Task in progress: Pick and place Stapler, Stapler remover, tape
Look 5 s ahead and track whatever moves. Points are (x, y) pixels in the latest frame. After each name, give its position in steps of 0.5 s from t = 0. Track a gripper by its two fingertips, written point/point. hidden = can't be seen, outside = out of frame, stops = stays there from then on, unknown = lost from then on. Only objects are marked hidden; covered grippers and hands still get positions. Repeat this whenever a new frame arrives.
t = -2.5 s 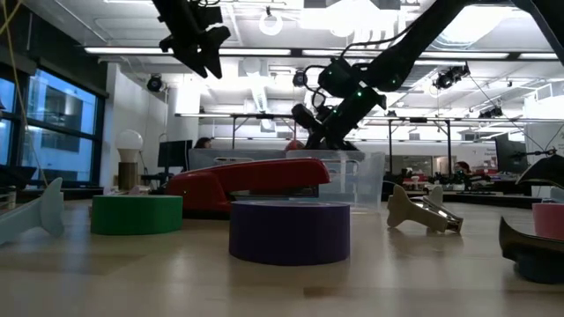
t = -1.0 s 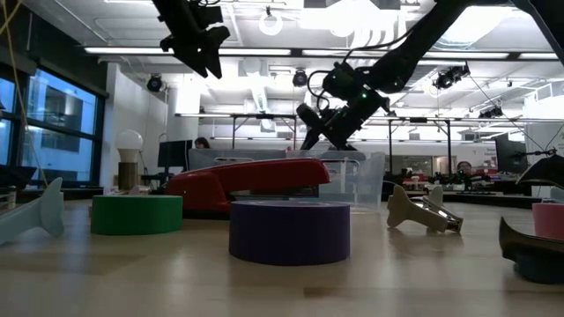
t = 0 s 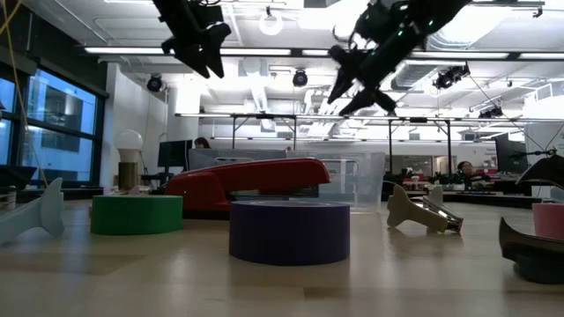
pink tape roll: (561, 222) (561, 222) (561, 222) (561, 222) (561, 222) (561, 222) (561, 222) (561, 222) (556, 193) (550, 157) (522, 103)
robot's right gripper: (329, 104)/(340, 113) (356, 77)/(367, 88) (381, 64)/(392, 79) (440, 41)/(440, 61) (532, 80)/(498, 97) outside/(562, 166) outside outside outside outside (529, 91)/(523, 95)

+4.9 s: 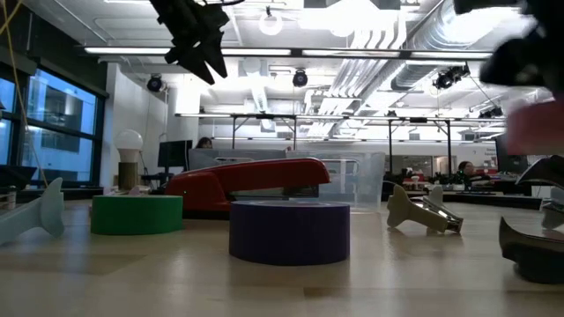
pink tape roll: (546, 128) (448, 66) (357, 20) hidden hidden hidden hidden hidden (269, 33) (250, 95) (256, 141)
robot's left gripper: (214, 83)/(225, 77) (213, 83)/(222, 79) (251, 49)/(258, 40) outside outside outside outside outside (277, 27)/(278, 25) (250, 103)/(251, 102) (253, 151)/(255, 150)
robot's right gripper: outside (393, 24)/(393, 28) (320, 14)/(320, 17) outside outside outside outside outside outside outside/(340, 3) outside/(344, 10)

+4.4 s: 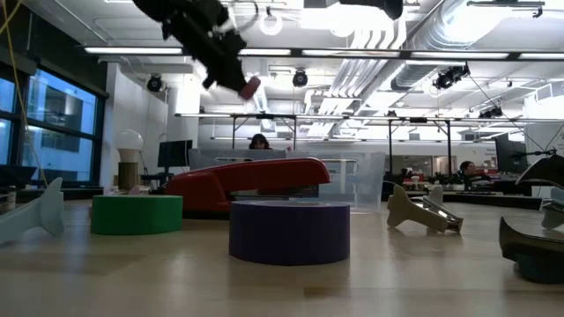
pink tape roll: (249, 88) (256, 140) (258, 146) hidden hidden hidden hidden hidden hidden hidden hidden
robot's left gripper: (250, 93)/(251, 92) (254, 147)/(256, 146) (255, 160)/(257, 160) (254, 166)/(255, 166) (251, 175)/(253, 175) (252, 177)/(254, 177) (252, 172)/(259, 171) (256, 134)/(264, 132) (242, 111)/(250, 109) (233, 78)/(241, 74) (224, 66)/(233, 60)
robot's right gripper: outside/(339, 0) outside/(344, 9) (340, 1)/(347, 14) (340, 3)/(348, 15) (340, 3)/(348, 16) (341, 5)/(348, 17) (341, 6)/(349, 19) outside/(345, 12) outside/(366, 2) outside/(377, 7) outside/(380, 11)

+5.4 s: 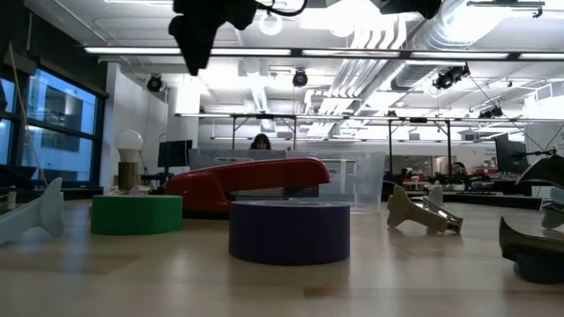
green tape roll: (137, 215) (137, 215) (137, 215) (136, 215) (135, 215) (135, 212) (180, 111) hidden hidden hidden hidden
robot's left gripper: (195, 76)/(202, 69) (194, 78)/(188, 63) (173, 96)/(152, 68) (147, 155)/(121, 137) (139, 225)/(106, 229) (127, 229)/(122, 230) (160, 129)/(155, 128) (297, 14)/(298, 13) outside outside outside
robot's right gripper: (380, 1)/(380, 12) outside/(380, 10) outside/(380, 8) outside/(380, 8) outside/(380, 9) outside/(381, 9) outside/(382, 10) outside outside outside outside

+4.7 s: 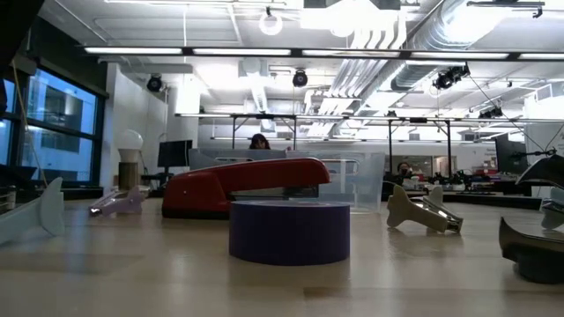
green tape roll: hidden hidden hidden hidden hidden (321, 42) (294, 91) hidden hidden hidden hidden
robot's left gripper: outside outside outside outside outside outside (208, 22)/(214, 22) (209, 31)/(216, 30) (203, 36)/(211, 35) stops
robot's right gripper: outside outside outside outside outside (324, 52)/(325, 53) (301, 93)/(302, 94) (295, 146)/(296, 147) (297, 171)/(299, 171) (305, 173)/(308, 174) (300, 177)/(305, 178)

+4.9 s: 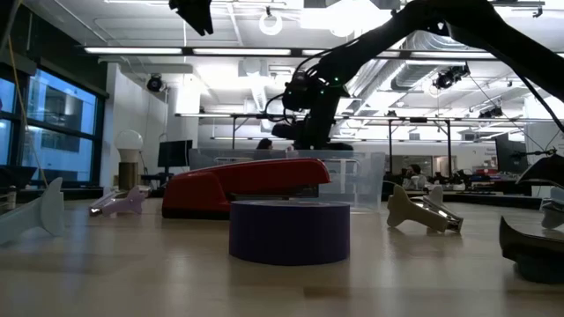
robot's left gripper: (203, 36)/(211, 35) (204, 35)/(211, 35) (206, 34)/(213, 34) (207, 35)/(216, 32) (210, 35)/(217, 25) (226, 42)/(231, 30) (246, 44)/(244, 25) (256, 34)/outside (274, 69)/(224, 38) (275, 167)/(181, 167) (276, 227)/(194, 243)
robot's right gripper: (302, 177)/(305, 178) (297, 174)/(310, 178) (298, 136)/(310, 142) (306, 81)/(315, 88) (317, 56)/(322, 63) (337, 31)/(339, 41) (378, 29)/(379, 43) (398, 17)/(394, 33) (401, 10)/(396, 27) stops

